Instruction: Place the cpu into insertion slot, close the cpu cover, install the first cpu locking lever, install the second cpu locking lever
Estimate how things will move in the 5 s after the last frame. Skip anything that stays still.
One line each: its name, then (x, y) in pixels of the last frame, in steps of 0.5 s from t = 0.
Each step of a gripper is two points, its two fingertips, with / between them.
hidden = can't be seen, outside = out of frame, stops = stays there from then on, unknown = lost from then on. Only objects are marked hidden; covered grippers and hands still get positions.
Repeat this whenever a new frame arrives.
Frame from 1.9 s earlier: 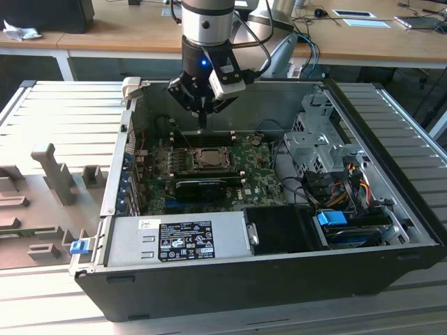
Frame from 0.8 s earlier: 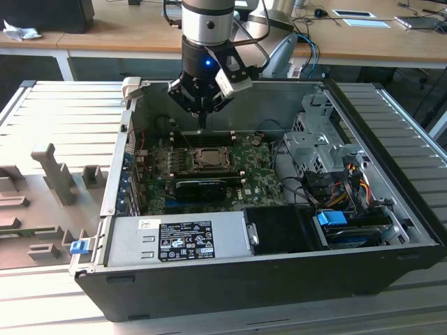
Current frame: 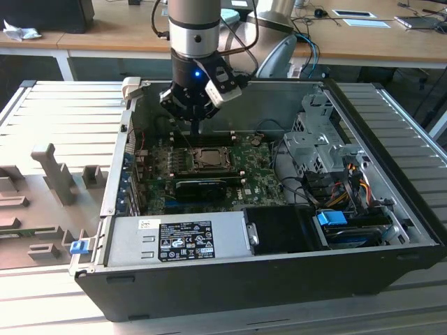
gripper: (195, 140)/(195, 140) (189, 142)/(189, 142) (183, 143)/(183, 143) (177, 144)/(177, 144) (173, 143)/(173, 143) (173, 141)/(173, 141) (173, 140)/(173, 140) (173, 139)/(173, 139) (173, 139)/(173, 139) (175, 138)/(174, 138) (179, 138)/(178, 138)

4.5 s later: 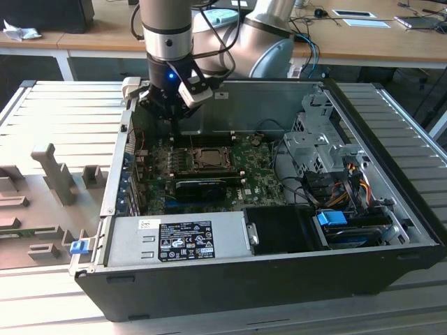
metal CPU locking lever: (190, 134) (190, 134) (190, 134) (190, 134) (190, 134) (190, 134) (192, 134) (197, 136) (207, 141) stops
gripper: (175, 138)/(174, 138) (179, 138)/(178, 138) (180, 138)/(180, 138) (181, 138)/(181, 138) (182, 138)/(182, 138) (183, 138)/(183, 138) (186, 138)/(186, 138) (191, 138)/(191, 138) (196, 137)/(196, 137) (199, 137)/(199, 137) (201, 137)/(201, 137)

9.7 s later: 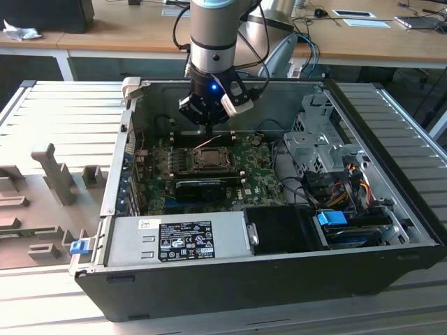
gripper: (209, 141)/(209, 141) (209, 141)/(209, 141) (209, 141)/(209, 141) (210, 142)/(210, 142) (210, 142)/(210, 142) (212, 142)/(211, 142) (213, 143)/(213, 143) (215, 145)/(215, 145) (217, 147)/(216, 147) stops

